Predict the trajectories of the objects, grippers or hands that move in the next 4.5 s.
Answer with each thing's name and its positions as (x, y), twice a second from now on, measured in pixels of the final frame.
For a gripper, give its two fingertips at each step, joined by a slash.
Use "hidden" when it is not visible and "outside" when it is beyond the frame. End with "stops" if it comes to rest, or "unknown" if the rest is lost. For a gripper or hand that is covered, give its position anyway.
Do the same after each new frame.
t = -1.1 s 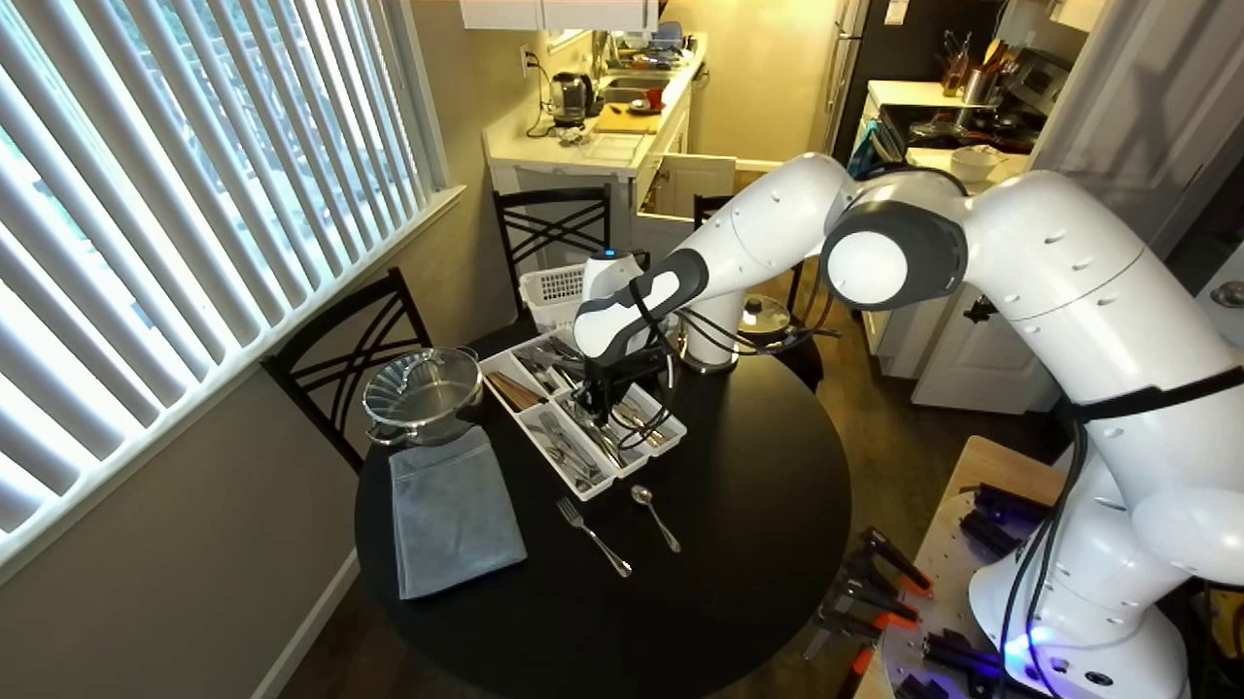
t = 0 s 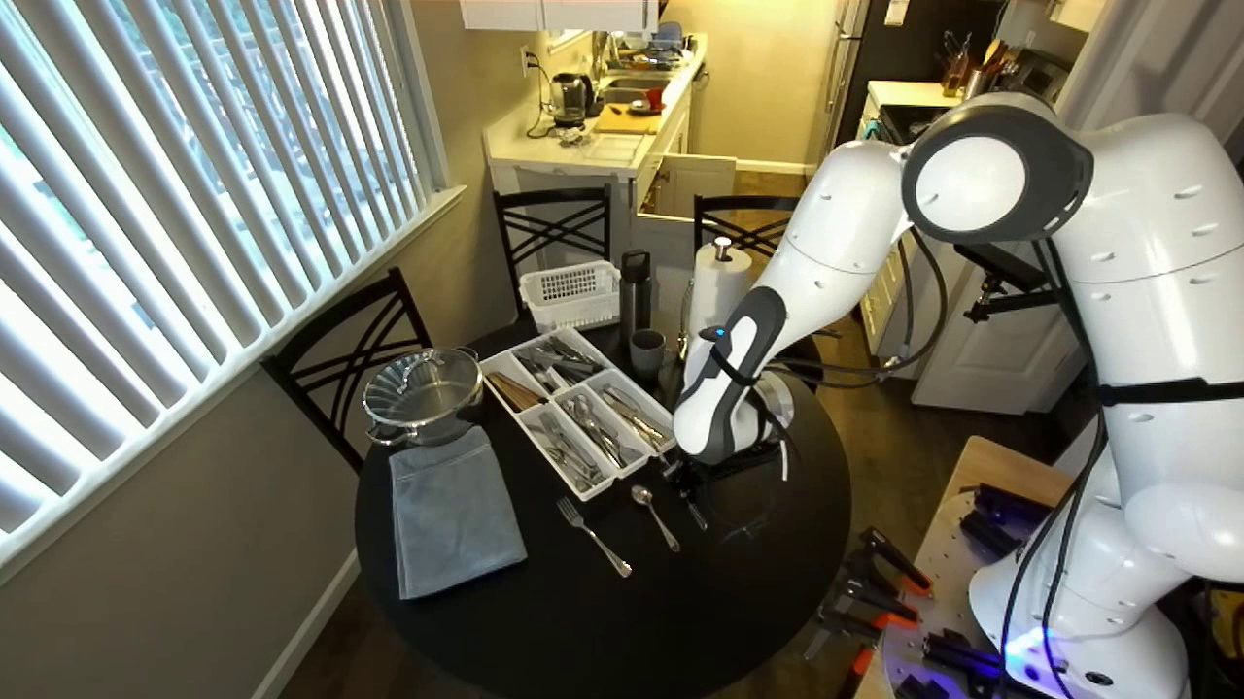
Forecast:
gripper: (687, 501)/(684, 502) (699, 490)/(695, 492) (702, 500)/(699, 502) (711, 519)/(709, 521) (713, 511)/(703, 517) (713, 486)/(688, 500) (714, 461)/(684, 479) (704, 444)/(678, 464) (696, 436)/(672, 456) (695, 437)/(672, 456)

